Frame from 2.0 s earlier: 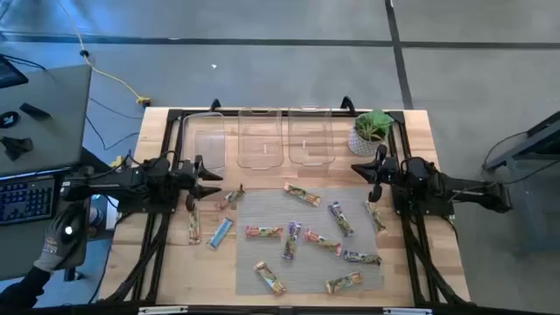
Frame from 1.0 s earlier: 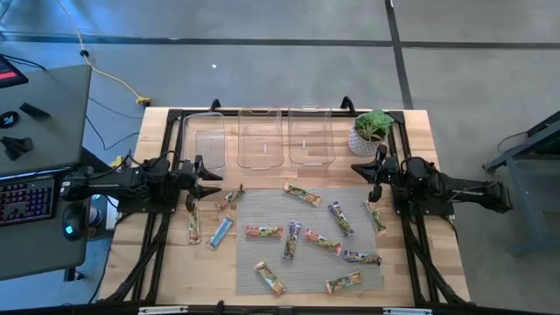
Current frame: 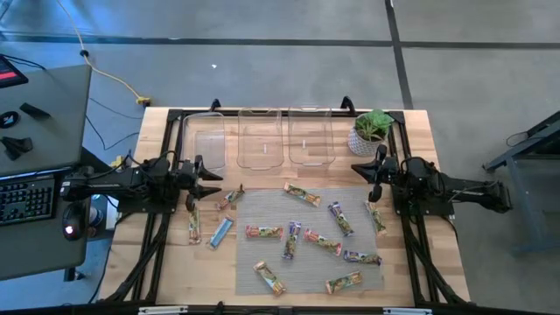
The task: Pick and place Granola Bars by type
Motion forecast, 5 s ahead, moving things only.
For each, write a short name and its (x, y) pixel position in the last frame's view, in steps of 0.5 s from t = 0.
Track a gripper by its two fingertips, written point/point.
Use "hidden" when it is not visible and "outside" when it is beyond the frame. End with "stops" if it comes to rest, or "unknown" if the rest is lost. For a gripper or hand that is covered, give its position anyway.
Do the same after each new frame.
robot's left gripper: (223, 181)/(221, 191) (223, 181)/(222, 190) (223, 176)/(222, 186) (220, 161)/(222, 170) (211, 159)/(214, 167) (223, 184)/(227, 192) (228, 187)/(232, 195) (225, 181)/(230, 189) (225, 192)/(233, 196) stops
robot's right gripper: (351, 167)/(351, 167) (351, 167)/(351, 167) (351, 167)/(351, 167) (352, 165)/(352, 165) (369, 147)/(369, 147) (375, 137)/(375, 137) (369, 142)/(369, 142) (364, 145)/(364, 145) (358, 152)/(358, 152) (355, 159)/(355, 159) (355, 159)/(355, 159)

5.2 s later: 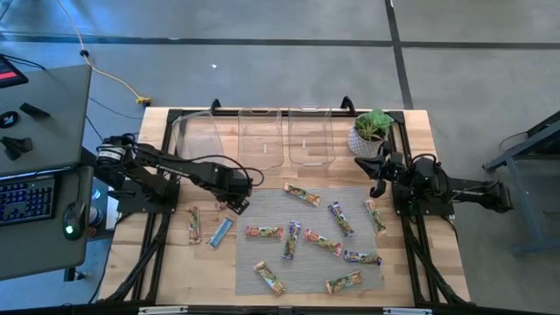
granola bar with blue back: (230, 198) (230, 198) (229, 199) (229, 205) hidden hidden hidden hidden (198, 140) stops
robot's left gripper: (228, 195)/(235, 201) (225, 201)/(234, 205) (225, 198)/(233, 202) (228, 199)/(234, 203) (230, 201)/(232, 202) (217, 169)/(219, 170) (191, 154)/(193, 154) (197, 136)/(199, 137) (191, 139)/(194, 140) (194, 139)/(199, 141) (195, 142)/(201, 144)
robot's right gripper: (355, 159)/(355, 159) (357, 157)/(357, 157) (357, 157)/(357, 157) (357, 157)/(357, 157) (357, 157)/(357, 157) (357, 157)/(357, 157) (359, 153)/(359, 153) (362, 150)/(362, 150) (361, 152)/(361, 152) stops

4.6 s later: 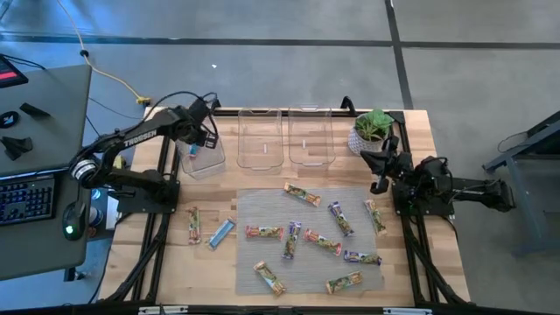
robot's left gripper: (196, 137)/(202, 139) (195, 154)/(200, 155) (208, 204)/(213, 206) (196, 223)/(202, 225) (195, 225)/(201, 228) (196, 225)/(201, 228) (187, 226)/(193, 229) (188, 225)/(200, 229) (188, 224)/(199, 226) (200, 223)/(201, 224) (201, 181)/(203, 182)
robot's right gripper: (361, 153)/(361, 153) (359, 157)/(359, 157) (348, 160)/(348, 160) stops

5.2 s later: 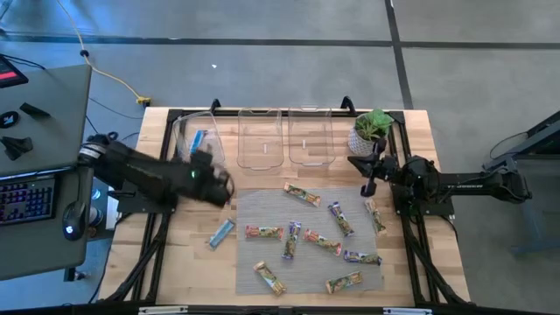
robot's left gripper: (205, 161)/(208, 162) (194, 137)/(196, 138) (203, 137)/(209, 138) (211, 129)/(217, 131) (221, 116)/(227, 119) (235, 115)/(241, 119) stops
robot's right gripper: (348, 158)/(348, 158) (352, 147)/(352, 147) (350, 153)/(350, 153) (350, 164)/(350, 163) (355, 162)/(355, 162) (332, 162)/(332, 162) (326, 163)/(326, 163) (329, 165)/(329, 165) (331, 171)/(331, 171) (333, 176)/(333, 176) (340, 186)/(340, 181)

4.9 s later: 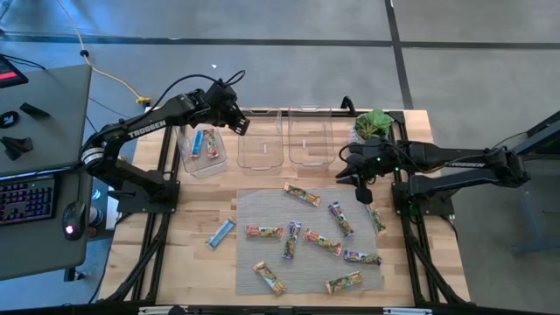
tan and green granola bar: (375, 217) (375, 217) (375, 217) (375, 217) (375, 217) (375, 217) (374, 217) hidden hidden (318, 179) (284, 156)
robot's right gripper: (336, 182)/(336, 178) (356, 198)/(357, 191) (370, 202)/(374, 198) (372, 214)/(376, 207) (373, 216)/(378, 210) (373, 212)/(379, 207) (369, 215)/(377, 209) (371, 217)/(380, 211) (366, 209)/(370, 204) (326, 187)/(329, 182) (280, 158)/(281, 151)

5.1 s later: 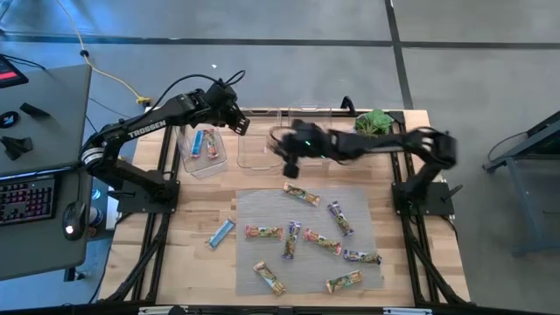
tan and green granola bar: (276, 150) (271, 147) (266, 144) (265, 139) (263, 147) stops
robot's right gripper: (273, 150)/(275, 143) (262, 146)/(264, 141) (261, 145)/(262, 139) (262, 141)/(264, 135) (259, 147)/(262, 136) (281, 178)/(281, 165) (298, 197)/(300, 187) (304, 198)/(307, 188) stops

